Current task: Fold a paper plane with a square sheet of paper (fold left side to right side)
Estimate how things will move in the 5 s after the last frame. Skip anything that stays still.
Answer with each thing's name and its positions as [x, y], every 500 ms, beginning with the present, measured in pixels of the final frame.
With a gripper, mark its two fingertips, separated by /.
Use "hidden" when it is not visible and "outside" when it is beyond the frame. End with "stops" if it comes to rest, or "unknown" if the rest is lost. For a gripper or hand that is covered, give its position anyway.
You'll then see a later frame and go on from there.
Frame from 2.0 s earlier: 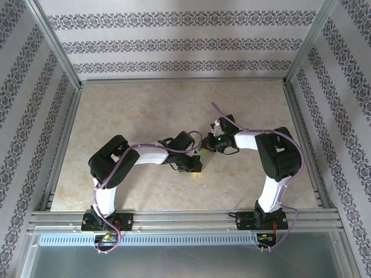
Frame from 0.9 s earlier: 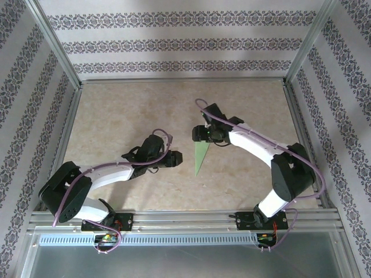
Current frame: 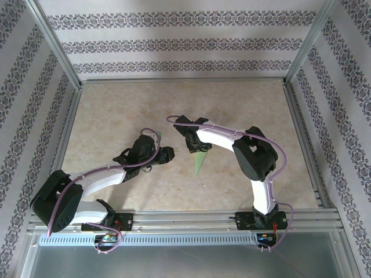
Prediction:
green folded paper plane: [201, 153] [201, 151] [195, 150] [185, 150] [178, 151] [178, 151] [179, 151] stops
robot's left gripper: [166, 153]/[173, 152] [165, 152]/[172, 151] [152, 141]/[161, 139] [142, 144]/[151, 139] [154, 150]/[159, 146] [166, 146]/[170, 142] [172, 146]/[174, 144] stops
robot's right gripper: [197, 148]/[206, 146] [205, 146]/[205, 146] [199, 136]/[199, 136] [176, 144]/[176, 144] [183, 146]/[183, 147] [183, 146]/[183, 146] [183, 146]/[184, 146] [186, 148]/[188, 149] [181, 146]/[190, 147] [177, 153]/[186, 155] [177, 156]/[185, 158]

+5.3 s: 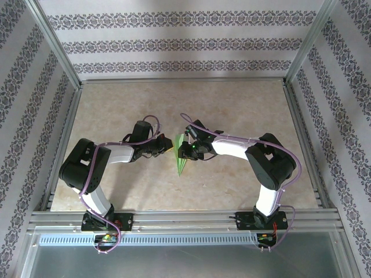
green folded paper plane: [181, 152] [181, 152] [184, 143] [188, 134] [193, 128] [194, 128] stops
robot's left gripper: [174, 146]/[174, 146] [174, 146]/[174, 146] [171, 144]/[174, 142] [152, 137]/[159, 135] [149, 149]/[156, 146] [149, 149]/[157, 146] [149, 149]/[157, 146] [148, 149]/[156, 146] [148, 148]/[156, 145] [138, 143]/[151, 137] [110, 135]/[128, 127]
robot's right gripper: [180, 156]/[184, 157] [178, 159]/[181, 160] [180, 158]/[180, 158] [188, 137]/[188, 137] [193, 134]/[194, 134] [193, 137]/[195, 137] [191, 137]/[197, 137] [193, 136]/[200, 136] [192, 132]/[200, 132] [201, 121]/[211, 121] [234, 128]/[255, 130]

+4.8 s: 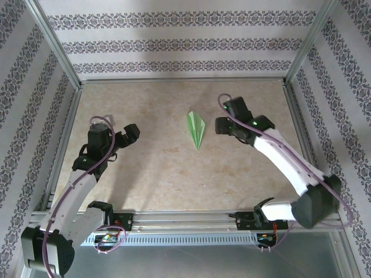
robot's left gripper: [119, 135]/[136, 128] [107, 136]/[126, 129] [105, 135]/[125, 129] [104, 135]/[124, 129] [103, 135]/[123, 129] [101, 135]/[122, 129] [96, 134]/[118, 128] [96, 141]/[117, 136] [103, 136]/[124, 133] [111, 134]/[130, 134] [109, 127]/[129, 127]
robot's right gripper: [220, 125]/[236, 125] [250, 134]/[272, 139] [251, 135]/[272, 141] [247, 132]/[267, 137] [242, 127]/[262, 128] stops

